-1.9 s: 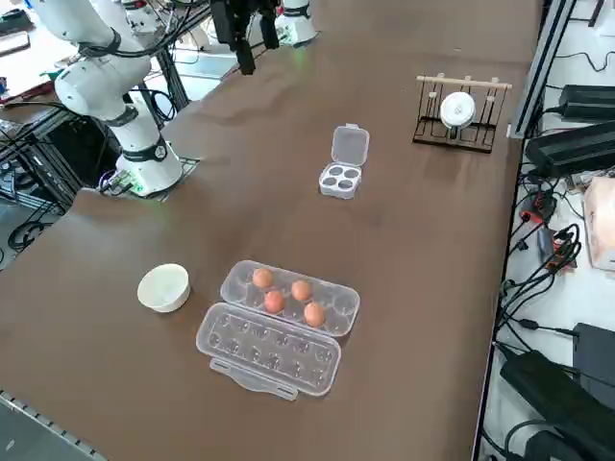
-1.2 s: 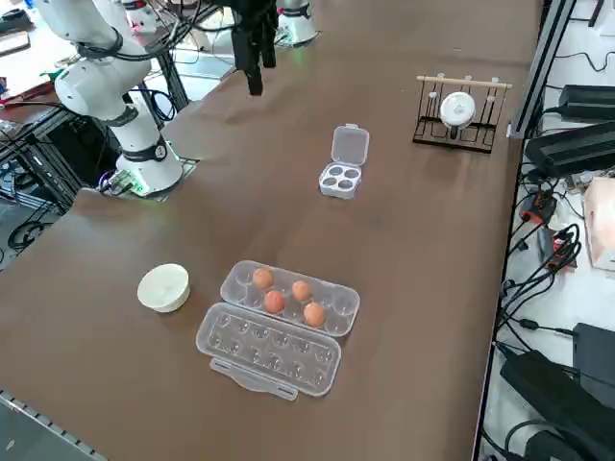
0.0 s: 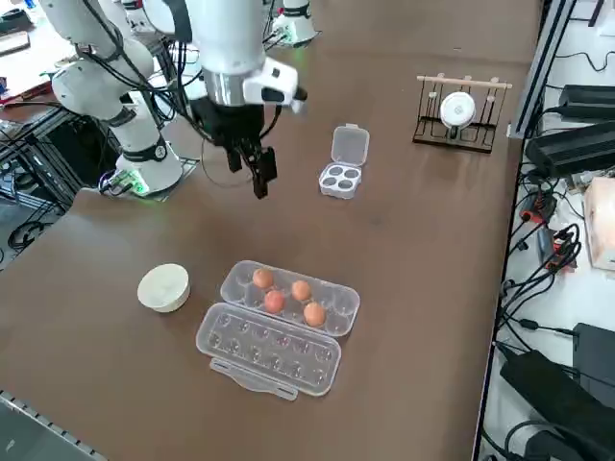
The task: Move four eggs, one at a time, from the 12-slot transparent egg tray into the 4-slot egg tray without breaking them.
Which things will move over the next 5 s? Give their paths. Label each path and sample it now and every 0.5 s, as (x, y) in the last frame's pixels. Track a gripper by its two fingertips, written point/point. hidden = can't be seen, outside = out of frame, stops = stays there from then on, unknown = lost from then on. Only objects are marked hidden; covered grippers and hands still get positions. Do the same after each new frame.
gripper: (261, 195)/(236, 169) (260, 234)/(231, 211) (267, 248)/(237, 229) (276, 263)/(245, 246) (279, 275)/(248, 259) (275, 285)/(246, 269) (275, 287)/(248, 271) (275, 287)/(248, 272) (274, 287)/(250, 274) stops

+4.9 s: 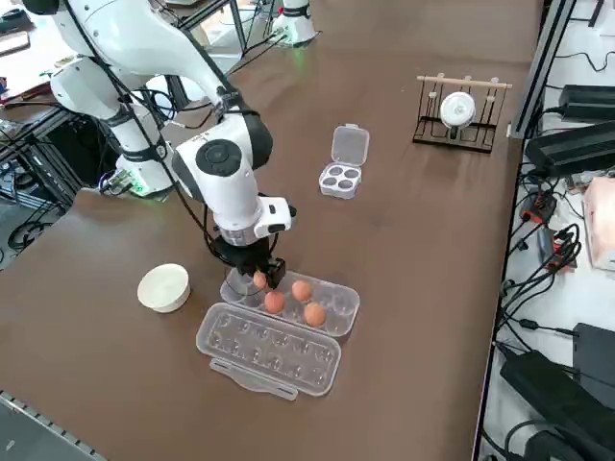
brown egg: (261, 279) (259, 274) (258, 263) (258, 246) (270, 220) (286, 192) (302, 177) (319, 168) (335, 159) stops
gripper: (273, 285)/(254, 275) (271, 283)/(253, 272) (269, 276)/(251, 266) (268, 258)/(251, 246) (274, 224)/(260, 209) (293, 197)/(283, 182) (306, 178)/(301, 162) (326, 162)/(324, 148) (339, 164)/(338, 151) stops

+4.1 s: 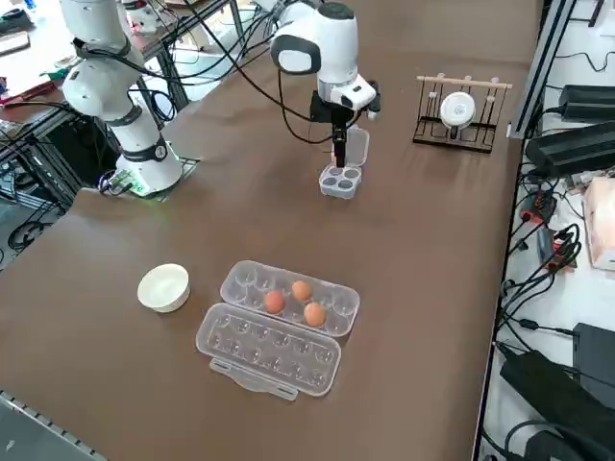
gripper: (341, 165)/(340, 152) (342, 169)/(342, 156) (342, 166)/(342, 154) (338, 170)/(338, 158) (336, 173)/(337, 158) (337, 164)/(340, 143) (323, 193)/(320, 167) (315, 237)/(295, 212) (320, 267)/(291, 248) (316, 282)/(283, 265) (312, 293)/(280, 277)

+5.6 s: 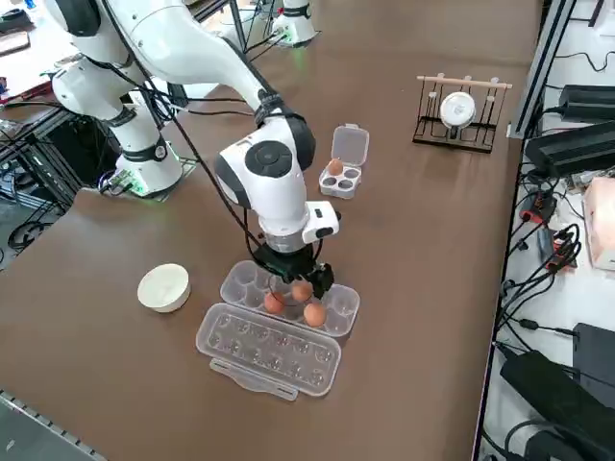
brown egg: (301, 290) (301, 290) (301, 290) (302, 288) (301, 277) (295, 238) (308, 207) (321, 176) (333, 166) (344, 163) (350, 162)
gripper: (320, 296)/(288, 281) (317, 297)/(288, 284) (314, 298)/(290, 287) (313, 297)/(293, 288) (314, 288)/(295, 277) (305, 248)/(289, 232) (305, 210)/(297, 191) (318, 184)/(317, 167) (338, 174)/(341, 159) (346, 171)/(351, 157) (350, 169)/(355, 156)

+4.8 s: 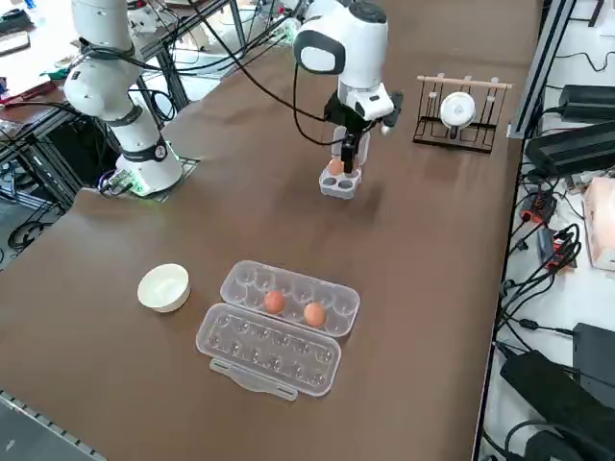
gripper: (349, 170)/(354, 157) (350, 170)/(356, 157) (349, 172)/(356, 159) (349, 172)/(356, 159) (349, 172)/(355, 160) (348, 173)/(355, 160) (346, 173)/(357, 153) (347, 171)/(358, 150) (334, 154)/(341, 131) (318, 148)/(319, 123) (323, 176)/(316, 152)

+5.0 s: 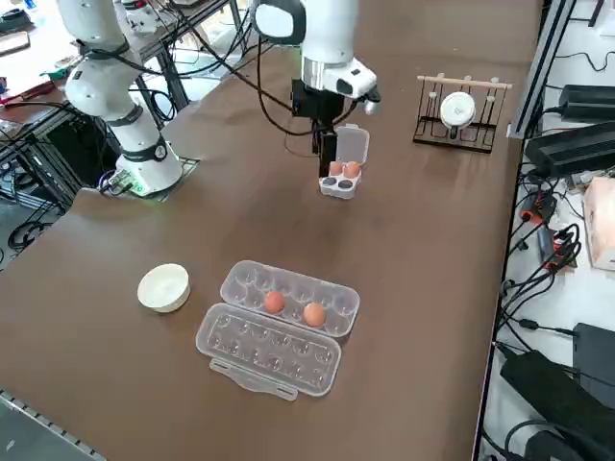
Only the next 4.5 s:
gripper: (323, 176)/(316, 152) (313, 223)/(293, 198) (295, 254)/(269, 229) (298, 272)/(268, 251) (296, 293)/(263, 274) (295, 298)/(262, 281) (291, 305)/(260, 289) (289, 311)/(260, 296) stops

